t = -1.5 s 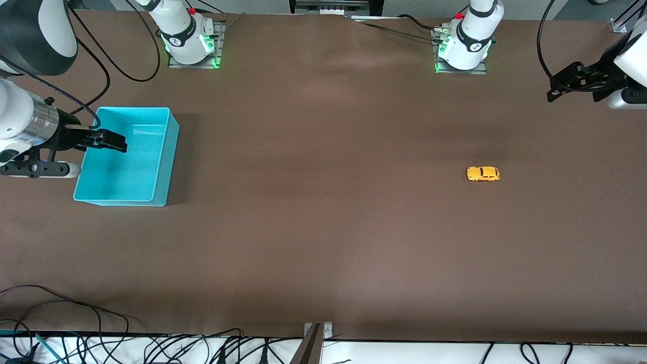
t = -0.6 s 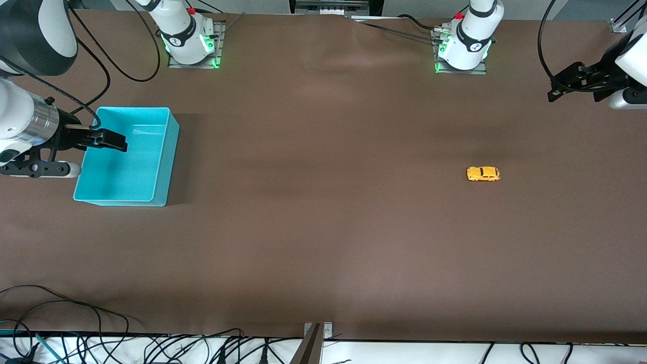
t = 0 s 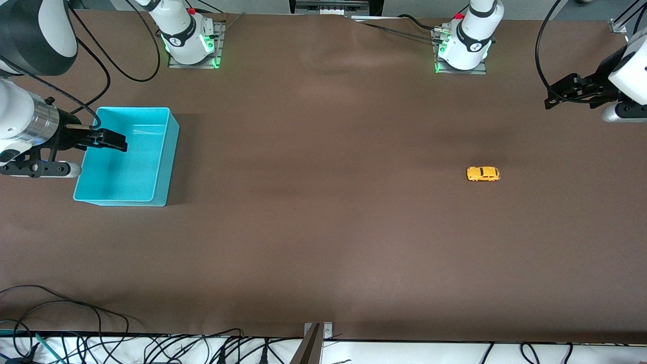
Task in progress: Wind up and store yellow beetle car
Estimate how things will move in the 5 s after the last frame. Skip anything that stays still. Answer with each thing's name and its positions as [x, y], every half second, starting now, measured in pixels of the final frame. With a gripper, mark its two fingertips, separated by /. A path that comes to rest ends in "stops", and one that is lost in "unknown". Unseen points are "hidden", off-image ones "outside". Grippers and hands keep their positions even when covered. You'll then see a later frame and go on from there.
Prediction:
robot's left gripper: [548, 104]/[588, 104] [543, 123]/[580, 121] [525, 138]/[559, 136] [507, 155]/[538, 153] [497, 159]/[526, 158] [494, 151]/[521, 161] [492, 150]/[511, 170] [491, 158]/[501, 183] [486, 161]/[490, 186] [484, 167]/[486, 182] [484, 169]/[484, 181]

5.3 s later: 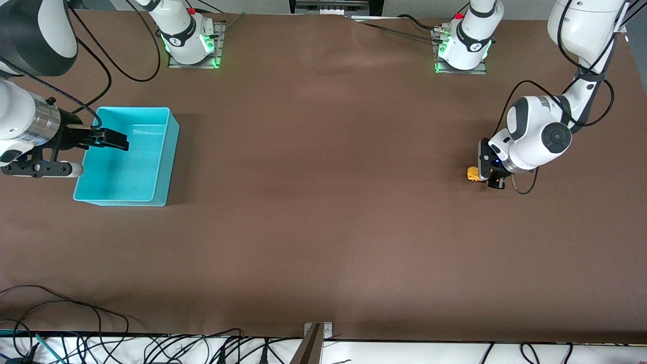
yellow beetle toy car: [483, 174] [496, 175] [511, 176] [529, 176] [534, 176] [534, 176] [535, 176] [521, 176] [439, 183] [332, 193] [249, 204]
robot's left gripper: [485, 169]/[485, 181] [497, 170]/[498, 182] [513, 171]/[514, 182] [532, 170]/[533, 182] [534, 170]/[537, 182] [535, 170]/[537, 182] [535, 170]/[538, 182] [535, 162]/[539, 185] [536, 164]/[540, 188] stops

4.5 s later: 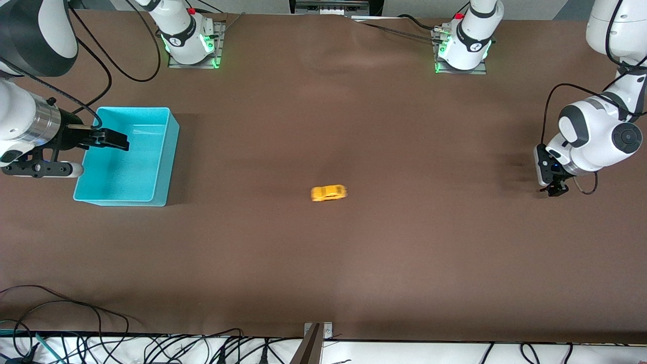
yellow beetle toy car: [329, 193] [246, 204] [164, 216] [87, 227] stops
robot's left gripper: [538, 166]/[542, 190] [537, 166]/[542, 190] [537, 165]/[541, 190] [544, 168]/[550, 193] [554, 170]/[562, 196] [566, 158]/[575, 186] [568, 141]/[585, 169] [570, 109]/[599, 138] [569, 88]/[608, 110] [555, 84]/[597, 97] [557, 83]/[599, 91]
robot's right gripper: [89, 146]/[126, 147] [89, 146]/[126, 147] [89, 146]/[125, 147] [81, 151]/[117, 146] [63, 169]/[94, 153] [39, 192]/[60, 165] [38, 207]/[47, 178] [35, 207]/[41, 179] [45, 212]/[49, 184] [53, 218]/[57, 191] [65, 226]/[69, 200]

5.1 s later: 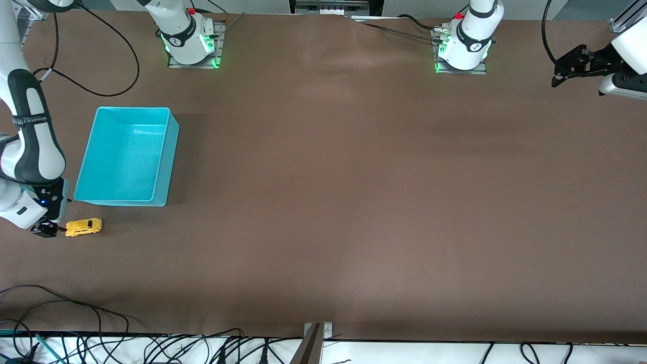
yellow beetle toy car: [84, 227] [86, 227] [88, 226] [88, 226] [89, 226] [87, 228] [81, 230] [62, 230] [82, 211] [110, 186] [133, 161]
robot's right gripper: [65, 229]/[68, 202] [73, 230]/[76, 204] [77, 233]/[79, 207] [76, 237]/[78, 212] [81, 236]/[82, 211] [85, 232]/[85, 215] [80, 236]/[80, 224] [58, 240]/[59, 227] [78, 218]/[80, 204] [107, 192]/[110, 179] [127, 168]/[130, 156]

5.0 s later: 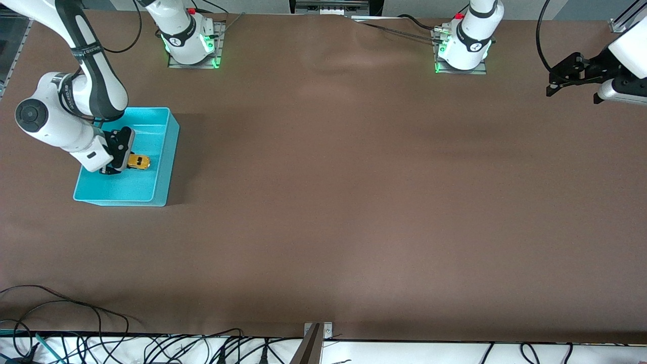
yellow beetle toy car: [133, 161] [136, 145] stops
robot's right gripper: [127, 168]/[130, 156] [129, 151]/[133, 139] [130, 143]/[133, 132] [129, 144]/[133, 133] [126, 148]/[132, 131] [97, 159]/[106, 137] [63, 159]/[89, 135] [51, 148]/[88, 139] [71, 146]/[106, 142] [84, 149]/[120, 145] [81, 148]/[117, 146]

